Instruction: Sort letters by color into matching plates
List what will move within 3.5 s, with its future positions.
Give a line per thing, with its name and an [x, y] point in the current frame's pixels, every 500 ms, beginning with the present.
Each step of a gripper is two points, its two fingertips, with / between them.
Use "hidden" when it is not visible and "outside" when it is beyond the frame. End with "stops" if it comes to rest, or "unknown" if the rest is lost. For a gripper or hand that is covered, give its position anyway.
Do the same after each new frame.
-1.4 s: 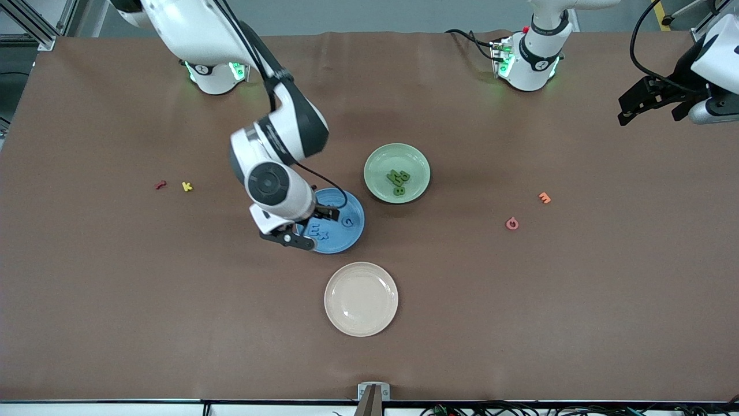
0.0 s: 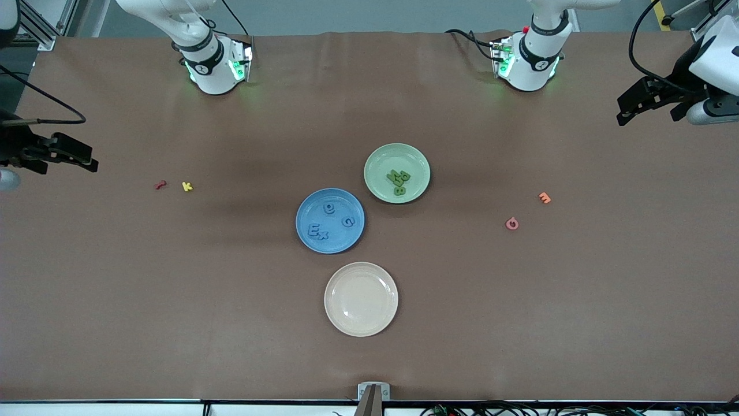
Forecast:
robot's right gripper: [50, 170]/[96, 168] [34, 168]/[83, 166] [28, 168]/[76, 167] stops

